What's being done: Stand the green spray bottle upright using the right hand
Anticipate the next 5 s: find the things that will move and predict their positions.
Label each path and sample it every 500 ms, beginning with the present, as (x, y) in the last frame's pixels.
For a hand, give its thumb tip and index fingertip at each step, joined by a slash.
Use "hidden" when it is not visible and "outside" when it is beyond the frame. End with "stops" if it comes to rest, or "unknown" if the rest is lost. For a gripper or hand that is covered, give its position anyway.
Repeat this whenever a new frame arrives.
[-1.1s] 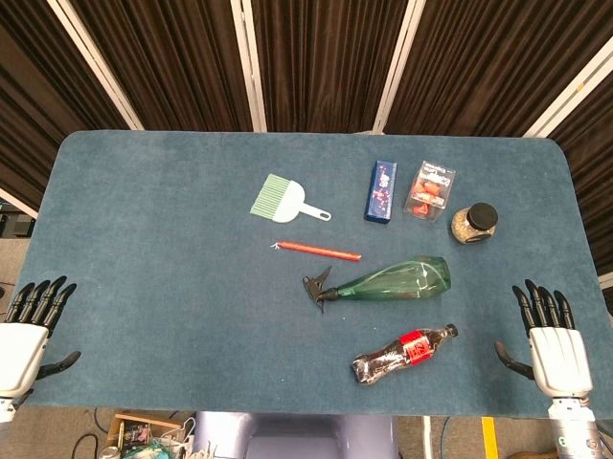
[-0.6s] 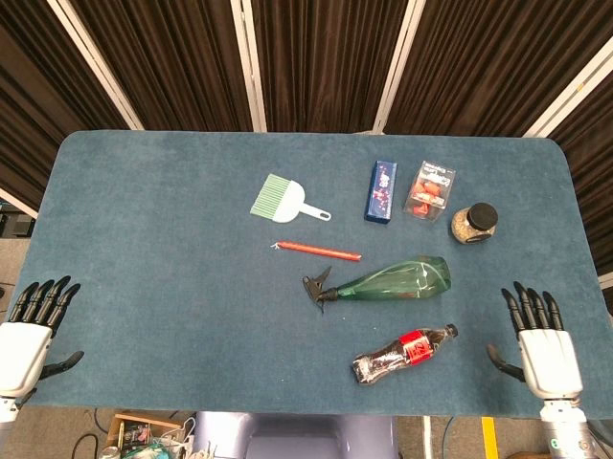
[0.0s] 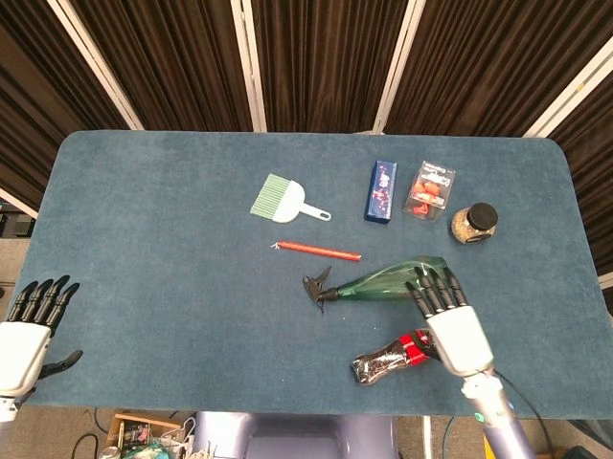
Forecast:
green spray bottle: (388, 283) (388, 283) (389, 283) (391, 282) (383, 275) (367, 268) (360, 269) (348, 279) (339, 297) (333, 305) (332, 306)
left robot hand: (82, 352)/(79, 284) (77, 346)/(71, 278) (75, 344)/(68, 275) (74, 343)/(66, 274) (73, 344)/(66, 275) (74, 347)/(66, 278) (76, 350)/(69, 281) stops
right robot hand: (415, 334)/(407, 283) (376, 322)/(363, 265) (358, 306)/(348, 257) (346, 295)/(344, 251) (330, 290)/(335, 242) (321, 286)/(326, 226) (328, 278)/(335, 217) (343, 284)/(349, 258) (335, 304)/(339, 279) (329, 314)/(333, 285) (328, 318)/(331, 268)

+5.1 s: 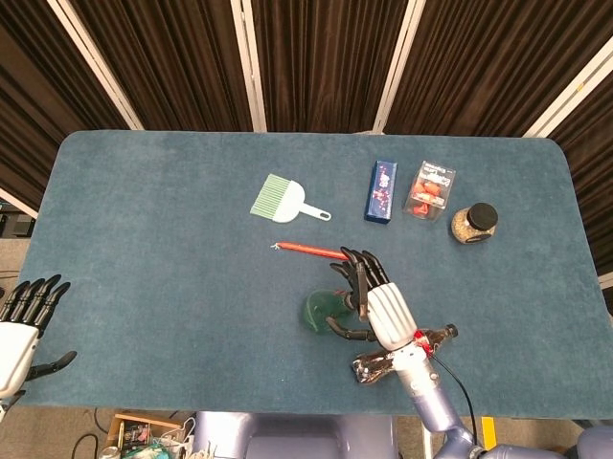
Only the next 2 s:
green spray bottle: (332, 306) (329, 305) (316, 301) (325, 303) (324, 303)
right robot hand: (328, 318)/(330, 265) (330, 322)/(337, 258) (336, 321)/(345, 256) (372, 317)/(381, 253) (444, 328)/(454, 266)

